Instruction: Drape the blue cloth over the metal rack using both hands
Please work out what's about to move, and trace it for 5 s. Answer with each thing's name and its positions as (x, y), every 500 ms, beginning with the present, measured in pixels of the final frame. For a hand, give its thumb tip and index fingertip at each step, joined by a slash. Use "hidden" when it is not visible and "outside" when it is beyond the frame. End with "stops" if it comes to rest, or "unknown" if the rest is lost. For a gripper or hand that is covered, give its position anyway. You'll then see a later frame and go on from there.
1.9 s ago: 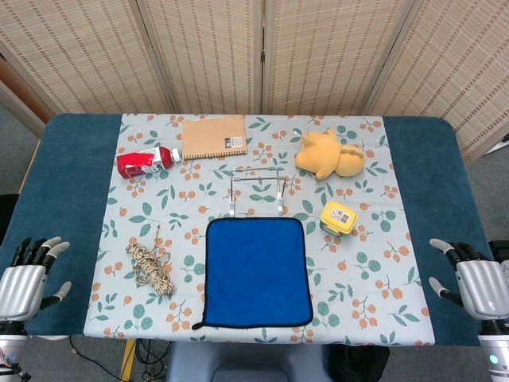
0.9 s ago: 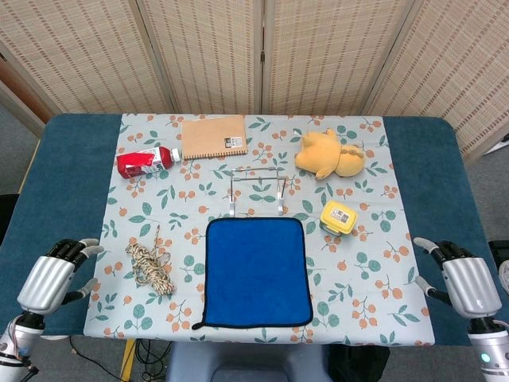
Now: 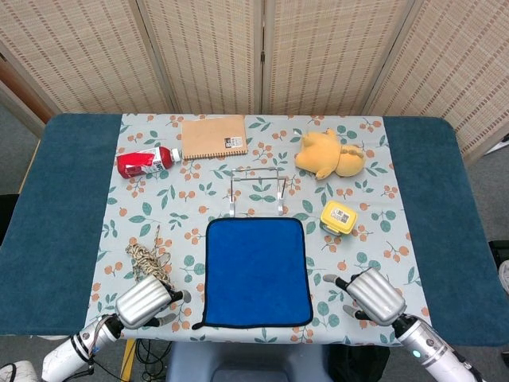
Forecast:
left robot hand: (175, 316)/(188, 300) (193, 329)/(207, 317) (200, 328)/(213, 318) (202, 326)/(215, 313) (201, 328)/(214, 315) (204, 324)/(215, 312) (208, 319)/(214, 312) stops
right robot hand: (344, 307)/(324, 278) (328, 313)/(307, 287) (324, 314)/(301, 290) (322, 315)/(301, 292) (323, 317)/(302, 293) (321, 317)/(301, 293) (320, 316)/(300, 292) (311, 322)/(291, 301) (307, 324)/(288, 305) (303, 321)/(287, 304) (299, 312)/(288, 302)

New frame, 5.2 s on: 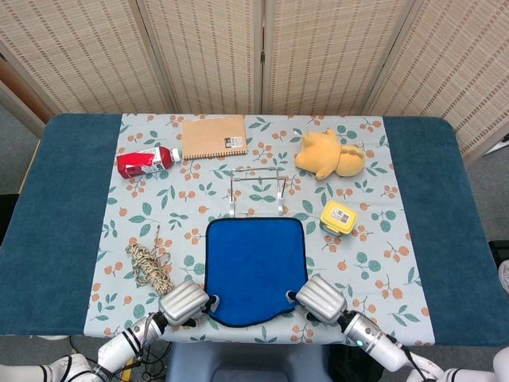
blue cloth with gray backing: (255, 270) (255, 258) (258, 239) (259, 220) (258, 202) (257, 190) (257, 186) (256, 184) (256, 188) (257, 196) (257, 196)
left robot hand: (208, 315)/(212, 310) (216, 280)/(221, 277) (233, 239)/(237, 232) (238, 200)/(240, 193) (230, 167)/(232, 159) (224, 150)/(225, 143) (224, 148)/(224, 141) (222, 146)/(222, 138) (216, 152)/(218, 128) (208, 164)/(214, 112) (177, 177)/(182, 131)
right robot hand: (297, 308)/(289, 301) (294, 283)/(289, 275) (300, 241)/(294, 233) (301, 208)/(296, 199) (298, 180)/(295, 172) (298, 161)/(295, 152) (300, 151)/(297, 142) (296, 147)/(293, 138) (298, 153)/(291, 126) (305, 165)/(291, 107) (331, 179)/(323, 146)

